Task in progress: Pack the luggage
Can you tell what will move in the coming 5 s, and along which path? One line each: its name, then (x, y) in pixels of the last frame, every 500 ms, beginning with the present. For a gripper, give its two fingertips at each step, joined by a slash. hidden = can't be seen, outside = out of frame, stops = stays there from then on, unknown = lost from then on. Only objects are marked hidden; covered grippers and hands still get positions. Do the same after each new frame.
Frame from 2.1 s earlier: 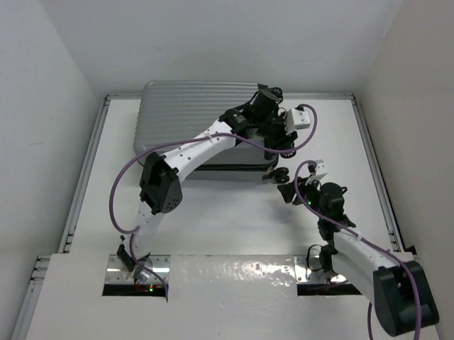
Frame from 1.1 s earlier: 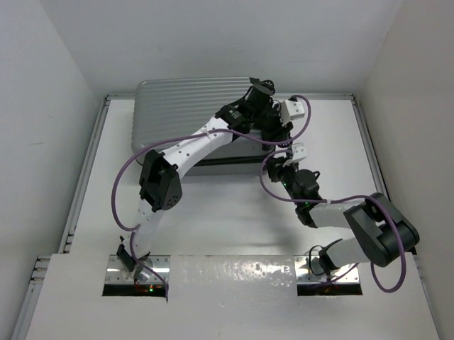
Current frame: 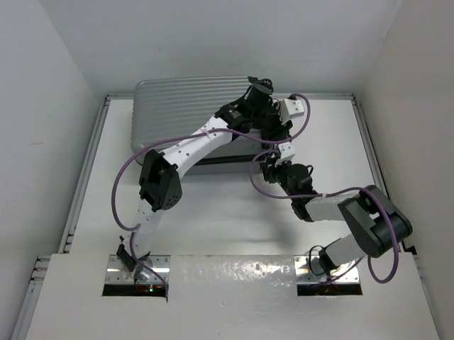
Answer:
grey ribbed hard-shell suitcase: (204, 125) (203, 125) (202, 123) (201, 123) (201, 122) (198, 122) (190, 128) (187, 128) (183, 129) (181, 127) (177, 125)
robot's left gripper: (283, 126)/(285, 134) (281, 125)/(284, 133) (280, 124)/(283, 132) (280, 125)/(282, 133) (278, 123)/(281, 131) (277, 124)/(279, 132) (262, 149)/(259, 158) (245, 165)/(239, 173) (236, 168)/(230, 177) (232, 166)/(226, 175) (227, 164)/(222, 172)
robot's right gripper: (260, 163)/(267, 160) (264, 159)/(264, 159) (269, 156)/(270, 155) (268, 155)/(269, 155) (266, 152)/(267, 152) (271, 149)/(271, 149) (258, 156)/(259, 156) (247, 161)/(248, 161) (260, 132)/(260, 132) (260, 122)/(260, 122) (254, 113)/(255, 113)

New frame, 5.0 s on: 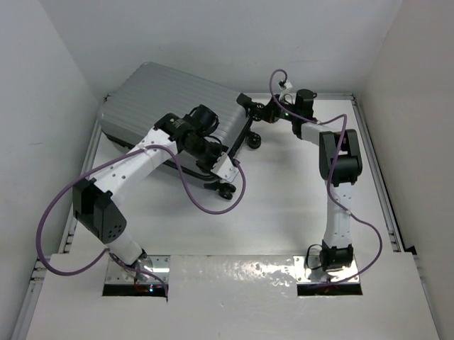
grey ribbed hard-shell suitcase: (177, 125) (175, 124) (173, 122) (170, 119) (177, 118) (182, 117) stops
robot's left gripper: (227, 163)/(221, 172) (170, 90)/(187, 107) (96, 154)/(101, 152) (114, 115)/(121, 114) (134, 90)/(146, 94) (157, 67)/(169, 74) (182, 113)/(191, 123) (182, 113)/(191, 123) (143, 105)/(152, 109) (117, 125)/(128, 124) (143, 102)/(153, 104)
robot's right gripper: (254, 113)/(254, 113) (246, 112)/(247, 111) (243, 112)/(244, 112) (234, 144)/(234, 144) (224, 165)/(224, 164) (227, 162)/(227, 161) (233, 149)/(233, 149) (239, 126)/(241, 124) (242, 122)/(249, 118) (225, 127)/(233, 125) (219, 154)/(227, 151)

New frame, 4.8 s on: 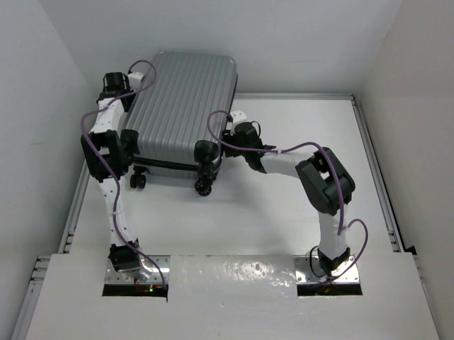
robot's left gripper: (137, 108)/(147, 111) (130, 73)/(145, 74) (177, 106)/(193, 122) (190, 159)/(211, 176) (182, 168)/(204, 183) (192, 171)/(200, 175) (192, 170)/(201, 176) (192, 170)/(201, 175) (192, 170)/(202, 175) (192, 170)/(201, 175) (185, 170)/(193, 177)
robot's right gripper: (222, 146)/(230, 144) (221, 155)/(230, 153) (237, 168)/(250, 163) (226, 182)/(238, 174) (213, 180)/(222, 171) (208, 174)/(212, 169) (209, 176)/(211, 173) (212, 170)/(214, 168) (210, 172)/(213, 169) (211, 171)/(211, 171) (226, 146)/(226, 146)

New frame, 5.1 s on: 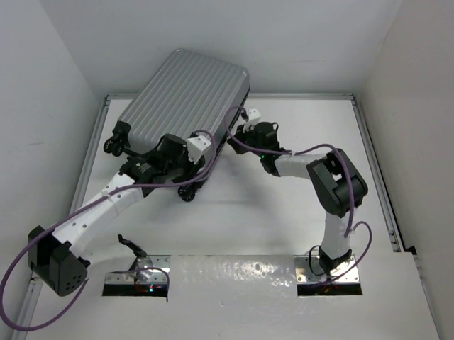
grey ribbed hard-shell suitcase: (183, 120) (180, 121) (178, 121) (177, 122) (174, 125) (169, 128) (167, 129) (155, 120) (156, 114) (159, 113) (159, 113)
robot's left gripper: (183, 170)/(191, 177) (174, 171)/(182, 180) (171, 170)/(178, 179) (167, 172)/(174, 182) (162, 176)/(169, 186) (135, 135)/(161, 156) (84, 186)/(86, 186) (75, 149)/(80, 148) (82, 121)/(90, 121) stops
robot's right gripper: (229, 140)/(230, 140) (241, 114)/(242, 114) (242, 106)/(242, 106) (249, 99)/(250, 99) (247, 97)/(247, 97) (231, 97)/(232, 97) (230, 97)/(230, 97) (224, 105)/(225, 105) (226, 119)/(227, 119) (236, 111)/(237, 111) (232, 99)/(232, 98)

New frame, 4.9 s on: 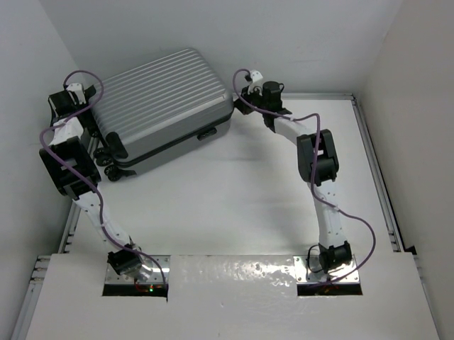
grey ribbed hard-shell suitcase: (159, 113) (160, 113) (166, 128) (167, 137) (165, 138) (165, 138) (163, 138) (164, 137) (156, 129) (151, 131) (172, 130)
robot's left gripper: (86, 120)/(93, 119) (86, 120)/(93, 120) (113, 98)/(119, 103) (177, 80)/(182, 86) (167, 93)/(173, 99) (167, 93)/(173, 99) (166, 95)/(172, 101) (167, 100)/(171, 107) (122, 89)/(129, 91) (71, 154)/(78, 153) (116, 118)/(122, 122)
robot's right gripper: (235, 102)/(236, 102) (223, 99)/(224, 99) (241, 139)/(241, 139) (213, 183)/(213, 182) (209, 181)/(209, 181) (206, 180)/(206, 180) (217, 168)/(217, 168) (238, 123)/(238, 123) (224, 110)/(224, 110) (221, 123)/(221, 123) (209, 172)/(209, 172)

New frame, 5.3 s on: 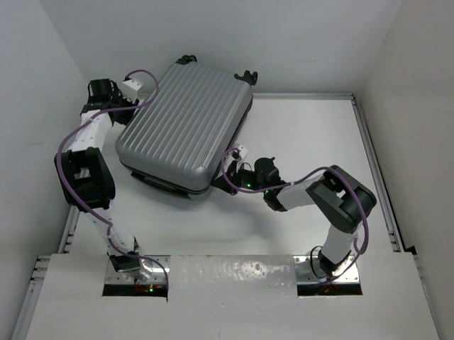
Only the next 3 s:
grey ribbed hard-shell suitcase: (187, 129) (193, 128) (208, 124) (215, 123) (219, 123) stops
robot's left gripper: (128, 114)/(134, 118) (133, 128)/(139, 130) (147, 148)/(152, 151) (162, 157)/(166, 159) (75, 133)/(87, 133) (88, 154)/(100, 152) (90, 148)/(103, 146)
robot's right gripper: (212, 181)/(213, 181) (239, 152)/(240, 152) (250, 145)/(250, 145) (267, 136)/(275, 134) (326, 117)/(350, 124) (335, 136)/(358, 151) (339, 135)/(363, 151)

